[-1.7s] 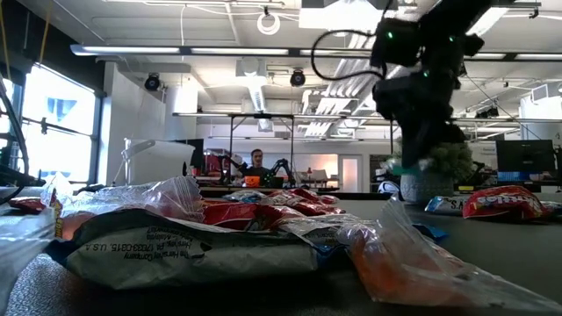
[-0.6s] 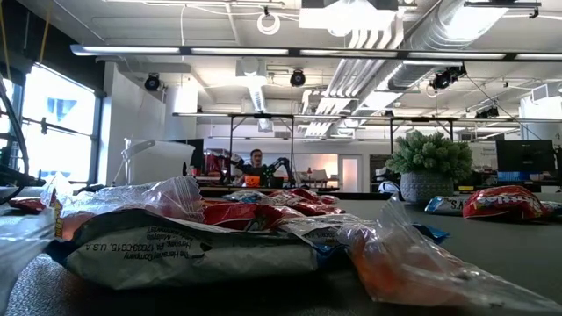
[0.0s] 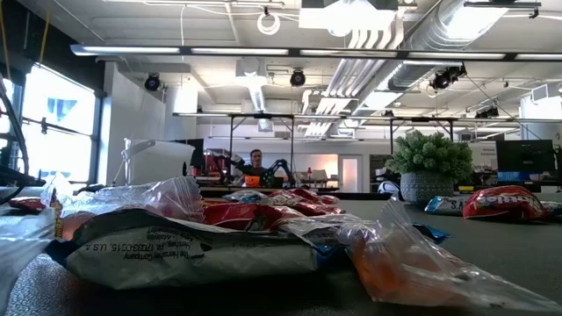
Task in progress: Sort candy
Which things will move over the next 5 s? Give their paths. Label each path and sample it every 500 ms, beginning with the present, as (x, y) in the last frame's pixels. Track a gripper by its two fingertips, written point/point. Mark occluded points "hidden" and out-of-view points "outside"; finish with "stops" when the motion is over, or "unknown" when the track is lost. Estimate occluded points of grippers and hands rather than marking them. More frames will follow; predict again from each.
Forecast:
white and blue Hershey's bar: (537, 208) (537, 208) (537, 208) (537, 208) (533, 208) (522, 207) (516, 206) (513, 205) (482, 181) (399, 107) hidden
white and blue Hershey's bar: (458, 205) (458, 205) (458, 205) (458, 205) (456, 206) (453, 206) (446, 206) (443, 205) stops
right gripper: outside outside (544, 84)/(559, 83) (551, 161)/(560, 157) (542, 207)/(554, 201) (522, 203)/(533, 198) (512, 206)/(524, 202) (510, 207)/(518, 205) (486, 184)/(491, 181) (402, 111)/(407, 109) outside

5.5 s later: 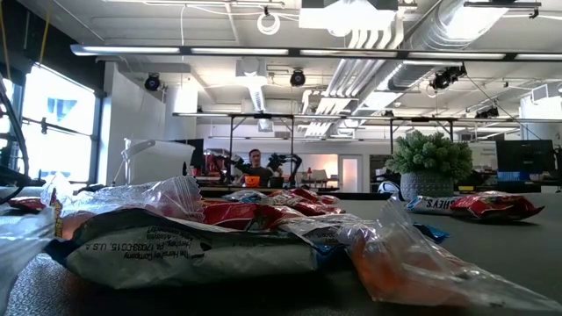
left gripper: outside outside outside outside outside outside outside (176, 39)/(180, 37) (182, 52)/(188, 49) (190, 67)/(197, 64) (199, 83)/(206, 79)
right gripper: outside outside outside outside outside outside outside (292, 4)/(296, 9) (301, 14)/(307, 19) (313, 28)/(322, 31) (324, 41)/(336, 44)

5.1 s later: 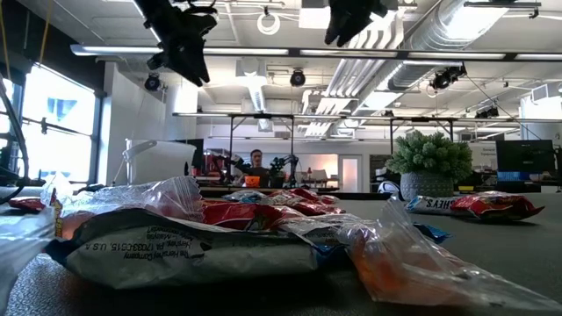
small blue-wrapped candy: (237, 197) (237, 197) (237, 197) (237, 197) (237, 197) (237, 197) (237, 197) (238, 197) (240, 190) (244, 172) (247, 155)
left gripper: (200, 86)/(208, 82) (211, 121)/(216, 114) (236, 160)/(241, 154) (241, 159)/(246, 156) (245, 162)/(252, 159) (245, 176)/(254, 171) (237, 186)/(248, 183) (234, 191)/(246, 189) (238, 191)/(248, 188) (242, 173)/(249, 170) (245, 155)/(250, 152)
right gripper: (327, 44)/(339, 47) (376, 67)/(388, 65) (378, 62)/(393, 62) (378, 61)/(394, 61) (378, 61)/(396, 61) (380, 61)/(398, 60) (381, 61)/(397, 59) stops

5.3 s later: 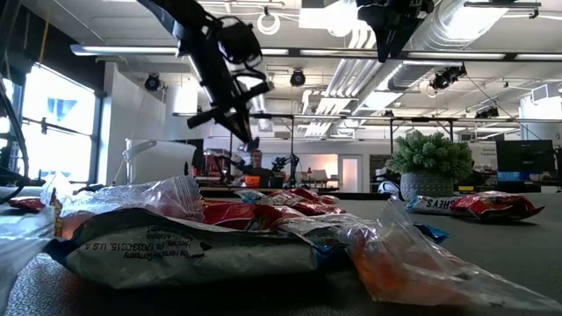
white and blue Hershey's bar: (440, 205) (440, 205) (440, 205) (440, 205) (440, 205) (440, 205) (440, 205) (438, 206) (436, 206) (416, 190) (356, 124)
small blue-wrapped candy: (249, 145) (193, 108) (160, 94) hidden hidden hidden hidden hidden hidden hidden hidden
left gripper: (247, 144)/(251, 141) (195, 110)/(200, 108) (161, 94)/(165, 93) (163, 101)/(169, 100) (191, 98)/(198, 96) (205, 91)/(212, 87) (205, 91)/(212, 87) (205, 91)/(212, 87) (205, 91)/(212, 87) (207, 91)/(213, 86) (217, 81)/(223, 76)
right gripper: (382, 62)/(393, 58) (382, 62)/(393, 58) (382, 62)/(394, 58) (382, 63)/(395, 59) (383, 65)/(398, 64) (429, 104)/(446, 102) (432, 160)/(455, 164) (435, 191)/(461, 189) (439, 210)/(459, 205) (423, 195)/(429, 191) (360, 130)/(365, 126)

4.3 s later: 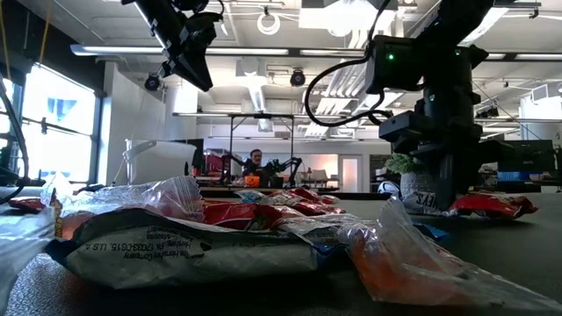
white and blue Hershey's bar: (435, 205) (387, 168) (323, 55) hidden hidden hidden hidden hidden hidden hidden hidden
left gripper: (205, 91)/(212, 87) (208, 90)/(214, 85) (239, 58)/(246, 51) (258, 33)/(263, 28) (271, 13)/(277, 11) (280, 0)/(285, 0) stops
right gripper: (443, 211)/(449, 206) (393, 172)/(399, 168) (324, 63)/(329, 60) (307, 28)/(311, 25) (301, 10)/(305, 9) (295, 0)/(299, 0) (292, 0)/(295, 0) (290, 0)/(294, 0) (293, 0)/(296, 0) stops

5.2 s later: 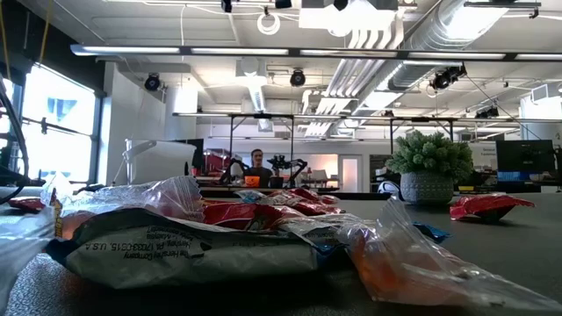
white and blue Hershey's bar: hidden hidden hidden hidden hidden (187, 50) (179, 70) (170, 90) hidden hidden hidden
left gripper: (283, 0)/(288, 0) (285, 0)/(290, 0) (288, 0)/(292, 0) (289, 0)/(293, 0) (286, 0)/(290, 0) (227, 32)/(230, 29) (184, 68)/(188, 64) (179, 87)/(184, 83) (187, 91)/(192, 84) (195, 93)/(199, 85) (197, 93)/(201, 84)
right gripper: (296, 0)/(299, 0) (295, 0)/(299, 0) (294, 0)/(298, 0) (293, 0)/(298, 0) (293, 0)/(304, 0) (320, 14)/(333, 22) (354, 36)/(368, 44) (372, 49)/(388, 54) (393, 61)/(412, 66) (446, 91)/(468, 97) (461, 133)/(485, 137)

